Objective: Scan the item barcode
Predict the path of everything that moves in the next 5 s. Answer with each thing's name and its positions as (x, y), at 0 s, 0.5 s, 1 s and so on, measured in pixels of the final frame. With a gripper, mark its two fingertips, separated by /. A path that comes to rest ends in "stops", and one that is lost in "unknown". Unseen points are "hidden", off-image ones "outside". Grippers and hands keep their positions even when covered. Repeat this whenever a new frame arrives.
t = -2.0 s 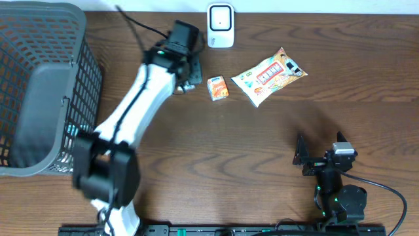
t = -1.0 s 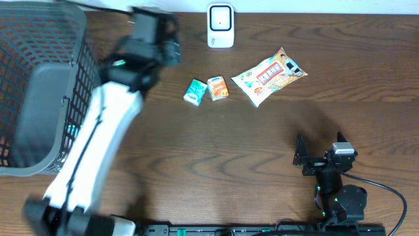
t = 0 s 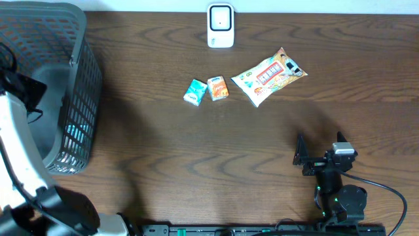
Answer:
teal wipes pouch: (76, 133) (76, 133) (76, 133) (76, 133) (76, 134) (70, 136) (67, 136) (64, 136) (65, 135) stops
robot's left gripper: (9, 129)/(31, 97) (40, 138)/(61, 111) (65, 143)/(85, 119) (71, 141)/(89, 122) (80, 135)/(81, 135) (54, 125)/(55, 124) (4, 97)/(8, 89) (30, 125)/(48, 96) (57, 137)/(72, 112) (65, 133)/(74, 119) (70, 127)/(71, 126)

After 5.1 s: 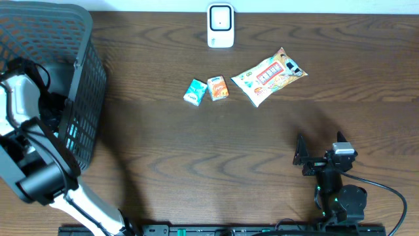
teal wipes pouch: (66, 132) (66, 123) (67, 124) (68, 125) (69, 125) (59, 115) (33, 91) (49, 63) (130, 53) (163, 61) (170, 82)
robot's left gripper: (69, 125)/(69, 124) (34, 98)/(36, 94) (37, 130)/(56, 101) (51, 146)/(72, 122) (58, 143)/(77, 119) (71, 128)/(73, 127) (34, 106)/(35, 103) (25, 77)/(26, 74) (135, 58)/(137, 58) (159, 64)/(161, 63) (163, 81)/(170, 78)

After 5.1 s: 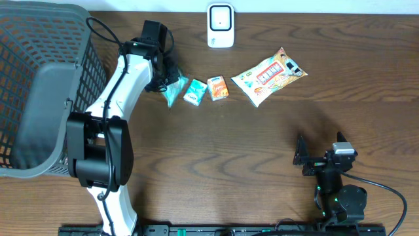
dark green box with round white label: hidden hidden (71, 156) (71, 156) (71, 156) (71, 156) (71, 155) (73, 150) (75, 146) stops
robot's left gripper: (160, 83)/(172, 78) (141, 61)/(163, 52) (15, 84)/(39, 61) outside/(15, 108) (27, 160)/(48, 132) (45, 168)/(68, 143) (59, 170)/(83, 148) (64, 167)/(87, 144) (65, 145)/(81, 122) (67, 152)/(85, 127) (66, 159)/(83, 139)

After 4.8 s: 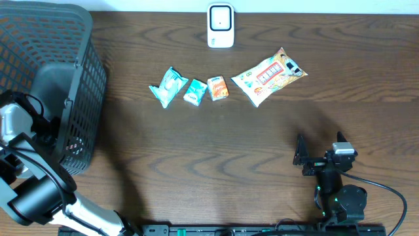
dark green box with round white label: (75, 146) (74, 148) (61, 140) (38, 112) (41, 83) (121, 63) (185, 85) (237, 104) (242, 111) stops
robot's left gripper: (65, 160)/(85, 135) (66, 159)/(83, 139) (58, 150)/(75, 130) (27, 121)/(46, 97) (5, 85)/(24, 59) (124, 54)/(145, 41) (205, 77)/(229, 74) (229, 99)/(253, 100) (224, 98)/(252, 98) (186, 68)/(219, 66) (131, 79)/(168, 76)

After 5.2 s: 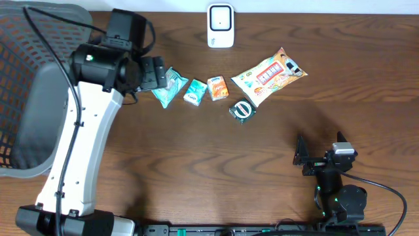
robot's right gripper: (299, 134)/(335, 132) (299, 134)/(335, 132) (299, 134)/(335, 132) (299, 134)/(335, 132) (300, 134)/(335, 132) (300, 131)/(336, 122) (357, 156)/(400, 143) (337, 51)/(390, 46) (280, 64)/(313, 51) (269, 73)/(294, 62) (272, 60)/(296, 68)

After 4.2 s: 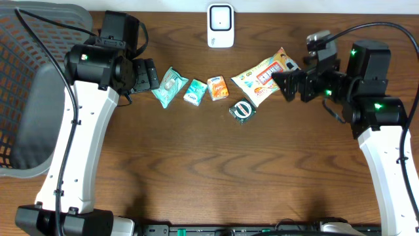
yellow snack bag: (269, 76) (269, 76) (269, 76) (268, 76) (267, 76) (266, 76) (289, 78) (315, 104) (322, 120) stops
robot's right gripper: (271, 76)/(298, 63) (273, 61)/(299, 62) (268, 69)/(291, 80) (263, 83)/(284, 96) (265, 76)/(278, 87) (269, 81)/(269, 81) (291, 81)/(291, 81) (317, 91)/(317, 91) (290, 95)/(311, 98) (315, 97)/(339, 108) (303, 100)/(328, 107)

